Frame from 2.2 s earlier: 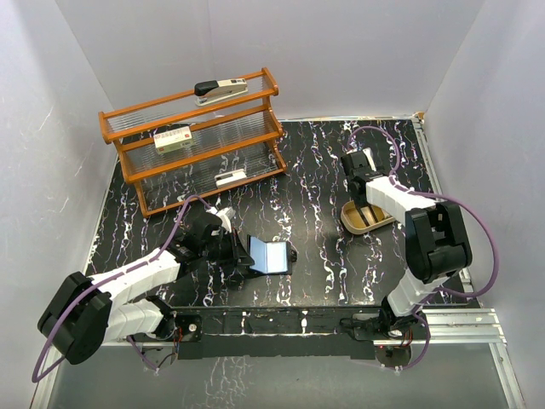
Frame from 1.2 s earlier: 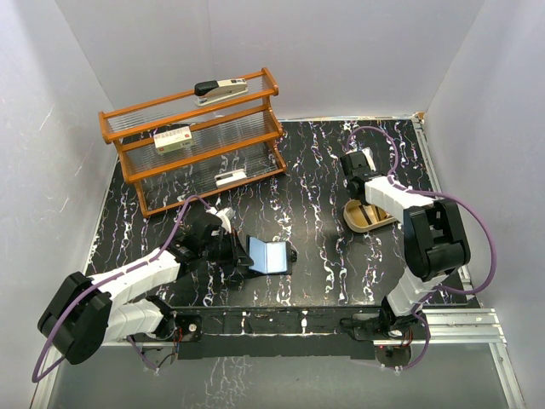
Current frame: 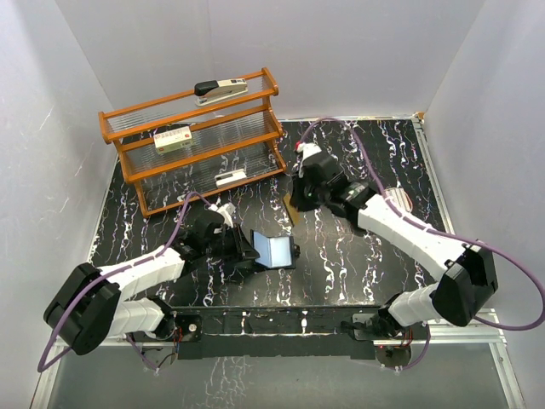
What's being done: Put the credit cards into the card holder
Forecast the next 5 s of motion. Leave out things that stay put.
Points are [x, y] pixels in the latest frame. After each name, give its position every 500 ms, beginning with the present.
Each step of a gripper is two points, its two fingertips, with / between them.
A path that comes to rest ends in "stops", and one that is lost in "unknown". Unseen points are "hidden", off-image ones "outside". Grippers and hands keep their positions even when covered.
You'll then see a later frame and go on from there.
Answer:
gold credit card with black stripe: [291, 209] [280, 241] [278, 250] [277, 251] [274, 249] [272, 249] [271, 250] [268, 252] [265, 252] [263, 251] [260, 249]
robot's left gripper: [256, 256]/[259, 255] [247, 261]/[252, 260] [243, 265]/[244, 264] [243, 265]/[245, 265] [245, 266]/[246, 266] [246, 267]/[248, 266] [247, 266]/[248, 266] [249, 266]/[250, 266] [249, 266]/[250, 266] [245, 266]/[246, 265] [243, 259]/[244, 259]
robot's right gripper: [291, 202]/[293, 202] [278, 238]/[279, 238] [283, 244]/[284, 244] [280, 243]/[282, 243] [277, 242]/[278, 242] [275, 242]/[277, 242] [271, 242]/[280, 243] [267, 248]/[275, 249] [263, 250]/[271, 250] [277, 232]/[290, 230] [339, 202]/[360, 201]

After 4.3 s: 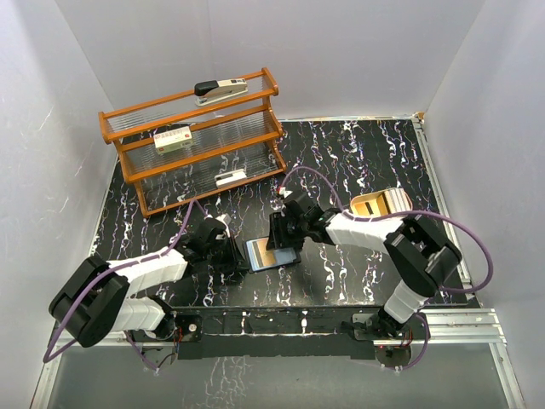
gold credit card with black stripe: hidden hidden hidden hidden hidden hidden hidden hidden hidden [316, 188] [292, 205]
robot's left gripper: [248, 266]/[249, 266] [243, 261]/[244, 261] [242, 259]/[244, 259] [243, 259]/[245, 259] [243, 260]/[245, 259] [243, 261]/[244, 261] [243, 261]/[244, 261] [243, 261]/[244, 261] [242, 262]/[244, 261] [236, 256]/[248, 253] [248, 236]/[260, 231]
robot's right gripper: [267, 247]/[278, 246] [310, 209]/[328, 206] [365, 201]/[387, 199] [382, 202]/[403, 200] [386, 204]/[404, 202] [388, 203]/[400, 202] [391, 202]/[399, 201] [393, 200]/[396, 199] [385, 192]/[387, 192] [338, 182]/[340, 182] [292, 202]/[293, 201]

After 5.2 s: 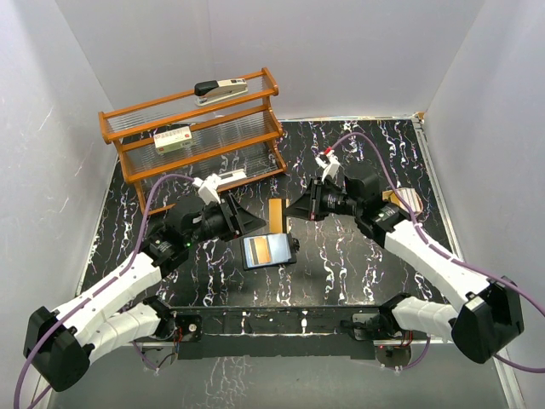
gold credit card with black stripe: [278, 216] [272, 221] [268, 229] [263, 241] [261, 247] [261, 249] stops
robot's left gripper: [255, 226]/[265, 222] [268, 217]/[269, 216] [266, 221]/[267, 221] [258, 239]/[259, 238] [255, 244]/[256, 244] [257, 244]/[258, 243] stops
robot's right gripper: [284, 211]/[285, 211] [280, 216]/[281, 216] [280, 218]/[286, 218] [288, 230]/[301, 232] [286, 243]/[301, 241] [285, 245]/[298, 243] [290, 245]/[298, 244] [294, 245]/[299, 244] [292, 244]/[303, 242] [289, 245]/[298, 243] [295, 246]/[300, 245]

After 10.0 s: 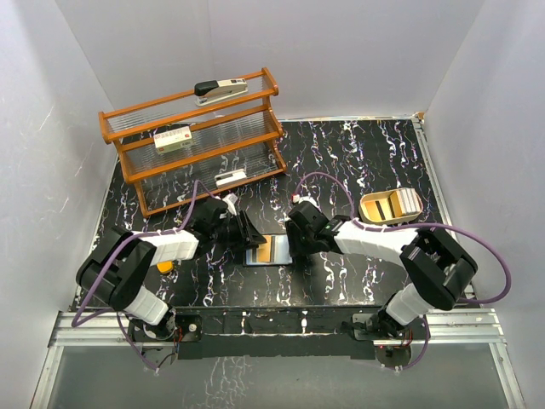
gold credit card with black stripe: [267, 249] [272, 249] [274, 248] [277, 249] stops
robot's left gripper: [258, 245]/[265, 241] [264, 247]/[272, 243] [270, 247]/[277, 243] [268, 244]/[276, 239] [239, 236]/[250, 229] [238, 246]/[247, 239] [241, 244]/[249, 237] [244, 243]/[252, 237] [243, 245]/[251, 238] [246, 246]/[254, 238] [251, 244]/[258, 237]
robot's right gripper: [291, 252]/[304, 249] [288, 250]/[298, 248] [287, 249]/[298, 247] [296, 249]/[307, 248] [280, 242]/[299, 239] [270, 244]/[294, 239] [276, 244]/[296, 240] [270, 238]/[290, 235] [267, 245]/[273, 243] [271, 247]/[273, 246] [271, 247]/[273, 246]

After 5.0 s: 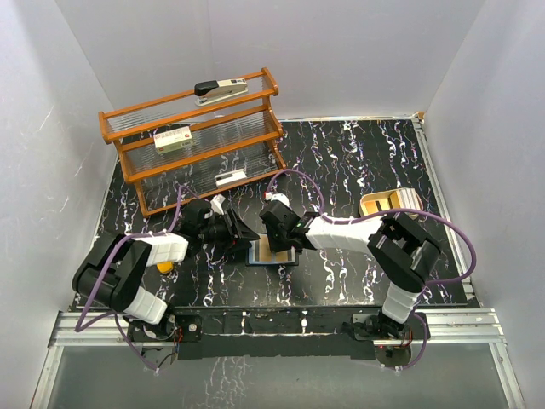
black card holder with clear sleeves: [272, 251] [272, 251] [272, 251] [272, 251] [272, 251] [272, 251] [267, 248] [261, 248] stops
robot's left gripper: [251, 244]/[259, 237] [251, 244]/[259, 237] [251, 244]/[258, 237] [250, 244]/[258, 238] [253, 244]/[258, 239] [258, 245]/[261, 243] [254, 241]/[255, 241] [247, 242]/[252, 240] [261, 236]/[267, 233] [263, 240]/[271, 236] [245, 232]/[268, 227]
robot's right gripper: [271, 247]/[273, 246] [271, 247]/[273, 246] [271, 247]/[273, 246] [271, 247]/[273, 246] [271, 247]/[273, 246] [271, 247]/[273, 246] [271, 246]/[278, 244] [276, 240]/[291, 238] [283, 233]/[298, 231] [310, 207]/[328, 207] [359, 184]/[379, 187]

